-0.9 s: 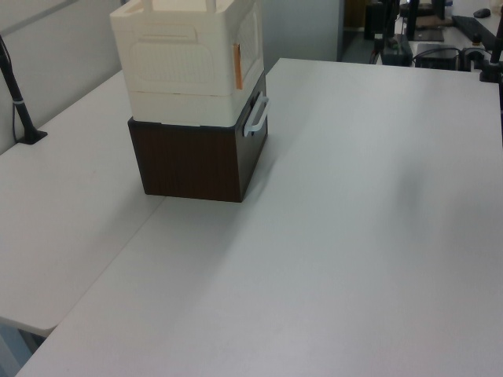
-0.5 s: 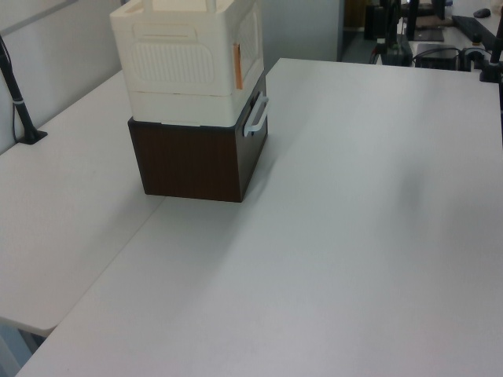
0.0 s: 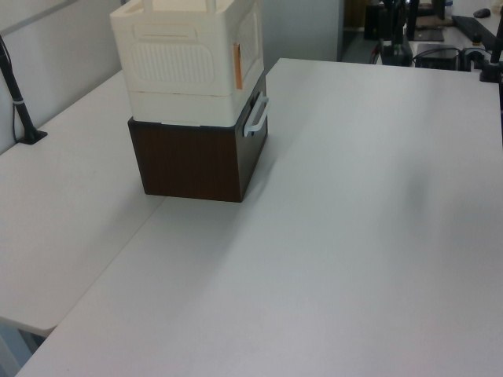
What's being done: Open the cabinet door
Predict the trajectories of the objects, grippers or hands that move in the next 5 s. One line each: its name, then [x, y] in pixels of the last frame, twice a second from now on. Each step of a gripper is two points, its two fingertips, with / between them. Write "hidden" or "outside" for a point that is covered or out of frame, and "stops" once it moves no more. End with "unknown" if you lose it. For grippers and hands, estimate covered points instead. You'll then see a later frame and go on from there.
cream cabinet door with orange handle: [247, 47] [247, 47] [247, 47] [247, 47] [247, 47] [247, 47] [247, 47] [247, 47] [247, 47] [248, 47] [261, 48]
gripper: [398, 44]/[389, 56] [398, 47]/[389, 59] [374, 47]/[368, 58] [338, 49]/[333, 61] [317, 37]/[310, 48] [272, 37]/[261, 50] [249, 56]/[238, 67] [241, 55]/[235, 60] [239, 57]/[237, 59] [241, 58]/[238, 60] [266, 56]/[264, 59]

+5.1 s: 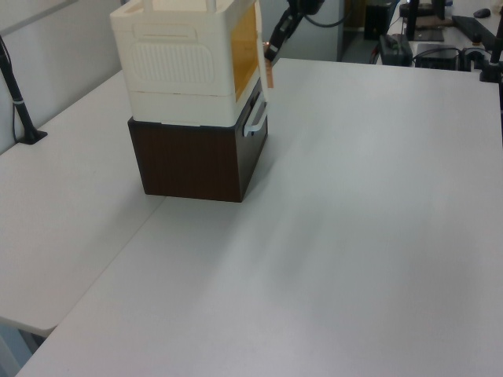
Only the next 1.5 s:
cream cabinet door with orange handle: [263, 48] [291, 42] [306, 35] [310, 29]
gripper: [270, 56]/[268, 58] [341, 34]/[334, 44] [390, 26]/[382, 37] [392, 28]/[384, 40]

